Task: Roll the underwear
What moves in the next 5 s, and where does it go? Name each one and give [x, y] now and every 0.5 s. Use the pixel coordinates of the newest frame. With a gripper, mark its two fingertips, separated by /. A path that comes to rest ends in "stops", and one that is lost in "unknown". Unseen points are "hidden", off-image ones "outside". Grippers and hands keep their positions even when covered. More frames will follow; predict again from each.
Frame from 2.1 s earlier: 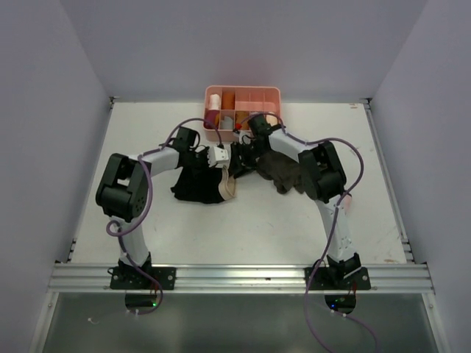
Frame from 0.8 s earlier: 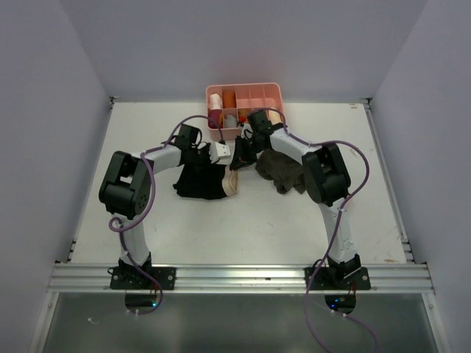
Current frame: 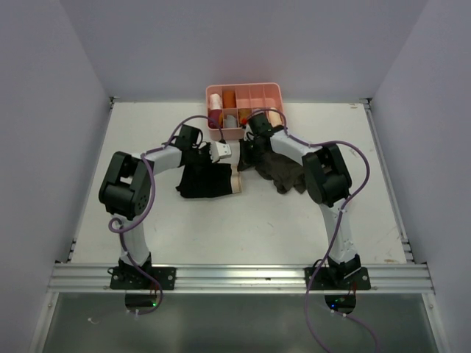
black underwear with beige waistband: [209, 180] [209, 180] [209, 180] [209, 180] [209, 182] [209, 183] [209, 184] [209, 185] [208, 187] [212, 192] [217, 197]
robot's left gripper: [213, 165]/[213, 167] [210, 166]/[210, 166] [209, 163]/[211, 166] [207, 161]/[210, 167] [200, 161]/[202, 167] [197, 198]/[199, 199] [178, 174]/[182, 177] [182, 181]/[187, 183] [186, 195]/[186, 195] [176, 173]/[182, 177] [207, 184]/[211, 188]
robot's right gripper: [239, 170]/[240, 170] [236, 161]/[246, 160] [229, 162]/[231, 162] [232, 188]/[234, 188] [232, 188]/[234, 188] [232, 188]/[234, 188] [228, 179]/[232, 180] [222, 171]/[225, 171] [224, 173]/[226, 173] [228, 179]/[231, 179] [235, 186]/[241, 186]

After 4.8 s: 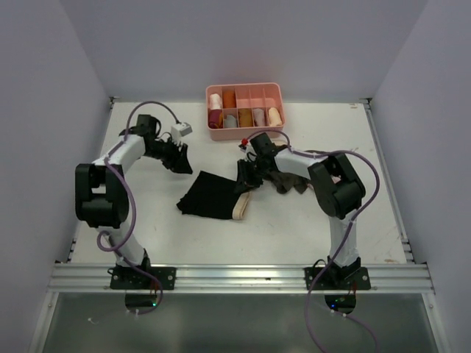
black underwear with beige waistband: [215, 196] [219, 196] [219, 184] [217, 190] [215, 188] [211, 185] [208, 182] stops
robot's left gripper: [188, 167]/[193, 172] [211, 185]/[215, 187] [225, 158]/[229, 161] [204, 155]/[209, 162] [206, 203]/[209, 205] [198, 179]/[202, 182] [191, 155]/[195, 158] [194, 167]/[198, 167] [190, 169]/[193, 167] [183, 155]/[186, 156] [189, 186]/[191, 185]
robot's right gripper: [234, 192]/[238, 192] [237, 181]/[240, 181] [225, 201]/[228, 202] [230, 160]/[233, 161] [218, 173]/[220, 174] [231, 198]/[233, 199] [218, 155]/[223, 156] [216, 168]/[222, 171] [217, 167]/[223, 170] [217, 153]/[228, 156] [214, 183]/[224, 186]

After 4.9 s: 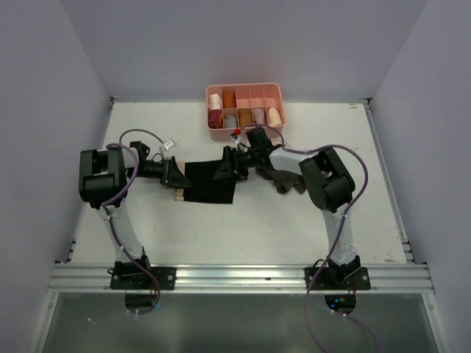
black underwear with beige waistband: [206, 182] [206, 187] [206, 188] [206, 188] [207, 187] [208, 185] [209, 195] [211, 205] stops
robot's left gripper: [188, 185]/[191, 184] [187, 190]/[190, 190] [169, 169]/[172, 182] [175, 197]/[172, 210] [178, 197]/[175, 205] [177, 200]/[176, 202] [176, 208]/[176, 208] [179, 208]/[173, 228] [189, 218]/[183, 234] [189, 218]/[185, 230] [188, 219]/[185, 228]
robot's right gripper: [214, 179]/[224, 182] [221, 190]/[230, 192] [230, 184]/[233, 169] [232, 217]/[228, 204] [228, 213]/[223, 202] [224, 205]/[224, 204] [229, 211]/[229, 210] [234, 220]/[234, 219] [237, 225]/[235, 220] [233, 224]/[230, 214] [240, 229]/[237, 219]

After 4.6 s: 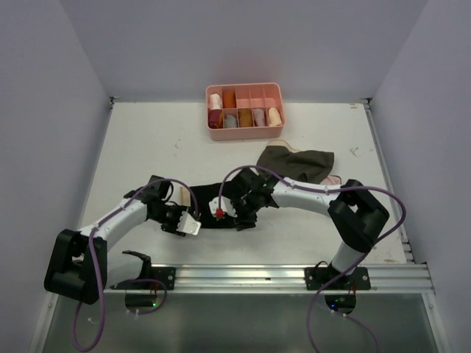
black underwear with beige waistband: [213, 206] [213, 207] [213, 208] [215, 206] [217, 202] [216, 197] [218, 194] [221, 195] [222, 204] [219, 216] [219, 215]
robot's left gripper: [189, 218]/[185, 230] [188, 220]/[185, 227] [187, 224]/[186, 226] [185, 222]/[184, 223] [189, 211]/[188, 212] [188, 198]/[188, 199] [189, 197]/[189, 197] [193, 194]/[193, 195] [191, 201]/[191, 202] [187, 209]/[187, 210] [187, 212]/[187, 212]
robot's right gripper: [237, 230]/[234, 219] [237, 226]/[234, 219] [235, 223]/[234, 223] [235, 213]/[235, 213] [235, 210]/[235, 210] [237, 203]/[237, 203] [231, 183]/[233, 179] [202, 182]/[203, 180] [205, 193]/[206, 192] [201, 202]/[203, 201] [201, 191]/[203, 190]

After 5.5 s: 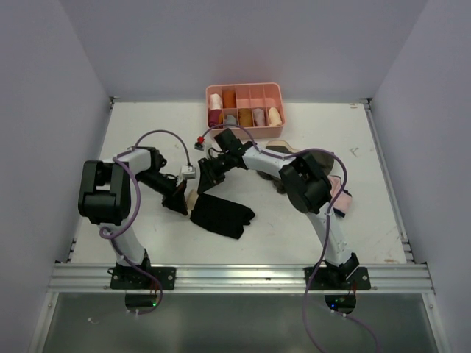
black underwear with beige waistband: [220, 215] [220, 215] [219, 214] [219, 214] [222, 213] [227, 204] [227, 200] [226, 199] [226, 199] [224, 204] [224, 207]
robot's left gripper: [188, 212]/[188, 213] [188, 212]/[188, 213] [188, 210]/[188, 211] [192, 194]/[192, 195] [197, 202]/[197, 203] [201, 200]/[201, 201] [201, 197]/[202, 198] [201, 196]/[201, 197] stops
robot's right gripper: [198, 193]/[200, 192] [196, 189]/[198, 188] [196, 200]/[198, 200] [195, 202]/[197, 201] [198, 203]/[199, 203] [200, 196]/[203, 196] [203, 194]/[205, 193] [201, 166]/[204, 164] [209, 194]/[209, 194] [211, 204]/[211, 204] [210, 185]/[210, 185]

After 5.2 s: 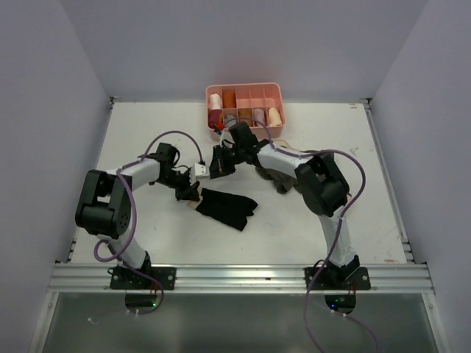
robot's left gripper: [198, 198]/[198, 199] [198, 198]/[198, 199] [197, 198]/[197, 199] [193, 194]/[193, 195] [196, 189]/[196, 190] [197, 187]/[198, 188] [201, 185]/[201, 186] stops
robot's right gripper: [206, 179]/[206, 179] [204, 189]/[204, 189] [205, 191]/[205, 191] [203, 193]/[204, 193] [203, 193]/[204, 193] [204, 194]/[204, 194] [218, 183]/[222, 182] [226, 199]/[230, 200] [225, 208]/[233, 211] [218, 208]/[225, 212] [219, 214]/[221, 215]

